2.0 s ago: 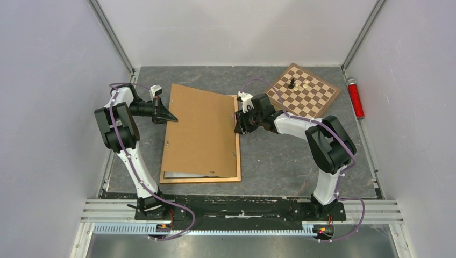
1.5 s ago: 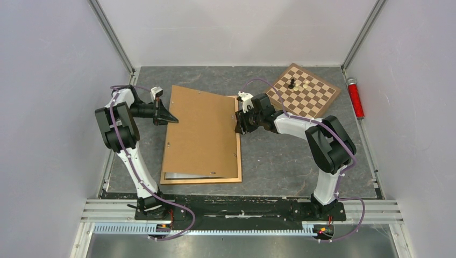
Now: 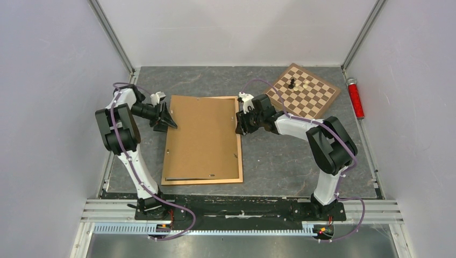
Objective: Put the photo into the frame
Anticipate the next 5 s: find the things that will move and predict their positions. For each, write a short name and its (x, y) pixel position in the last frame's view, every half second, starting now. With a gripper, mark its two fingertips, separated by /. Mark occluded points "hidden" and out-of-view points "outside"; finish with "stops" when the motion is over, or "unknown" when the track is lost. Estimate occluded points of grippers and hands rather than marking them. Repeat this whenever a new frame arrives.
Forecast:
robot's left gripper: (173, 131)/(177, 127) (174, 133)/(179, 129) (169, 132)/(179, 129) (164, 129)/(175, 127) (162, 122)/(175, 122) (166, 119)/(178, 119) (167, 118)/(176, 117) stops
robot's right gripper: (236, 131)/(242, 128) (236, 132)/(242, 128) (236, 132)/(242, 129) (236, 130)/(242, 127) (234, 122)/(244, 117) (234, 119)/(243, 114) (236, 120)/(244, 116) (237, 123)/(244, 119) stops

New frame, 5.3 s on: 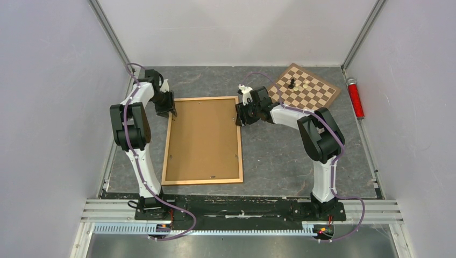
brown backing board: (204, 139) (204, 139) (204, 139) (204, 139) (204, 140) (205, 142) (208, 145) (211, 145) stops
wooden picture frame: (204, 139) (204, 139) (204, 139) (204, 139) (204, 140) (205, 142) (208, 145) (211, 145) stops

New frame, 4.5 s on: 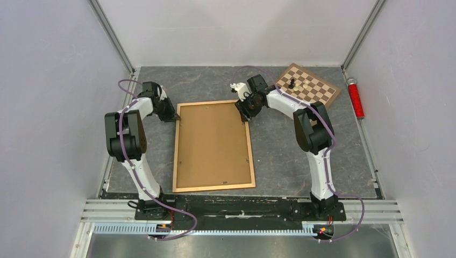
robot's right gripper: (243, 121)/(247, 116) (244, 121)/(248, 116) (244, 120)/(248, 115) (244, 120)/(248, 114) (244, 120)/(248, 115) (243, 120)/(248, 115) (244, 120)/(248, 115) (244, 120)/(248, 116) (243, 120)/(250, 114) (228, 103)/(235, 94) (217, 114)/(223, 105)

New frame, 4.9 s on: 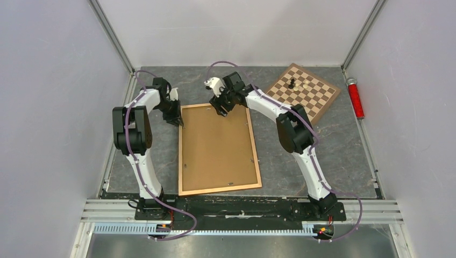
robot's left gripper: (181, 125)/(183, 125) (186, 124)/(188, 124) (186, 124)/(188, 124) (187, 123)/(189, 123) stops
robot's right gripper: (218, 113)/(224, 104) (216, 114)/(221, 105) (216, 110)/(220, 105) (216, 106)/(219, 103) (219, 107)/(227, 99) (247, 123)/(257, 112) (261, 159)/(269, 146) (259, 160)/(267, 149) (259, 156)/(265, 149) stops

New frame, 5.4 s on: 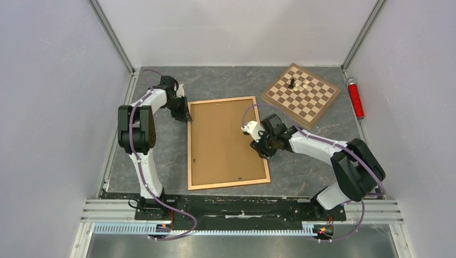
brown backing board: (225, 142) (224, 140) (224, 140) (224, 140) (225, 140) (225, 139) (225, 138) (225, 131) stops
wooden picture frame: (225, 142) (224, 140) (224, 140) (224, 140) (225, 140) (225, 139) (225, 138) (225, 131) stops
robot's left gripper: (190, 121)/(192, 121) (188, 122)/(191, 121) (187, 122)/(195, 120) (180, 130)/(189, 131) (184, 149)/(194, 151) (185, 149)/(190, 150) (189, 149)/(189, 149) (191, 140)/(191, 140) (190, 132)/(197, 132) (190, 139)/(199, 139) (190, 148)/(199, 147)
robot's right gripper: (260, 156)/(264, 150) (261, 154)/(263, 147) (253, 140)/(261, 133) (253, 139)/(261, 132) (254, 139)/(262, 132) (258, 137)/(264, 131) (259, 137)/(262, 136) (258, 127)/(261, 126) stops

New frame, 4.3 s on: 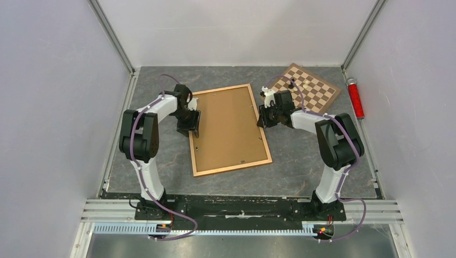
robot's left gripper: (190, 136)/(199, 136) (190, 144)/(200, 144) (189, 148)/(199, 148) (191, 148)/(200, 147) (192, 150)/(201, 150) stops

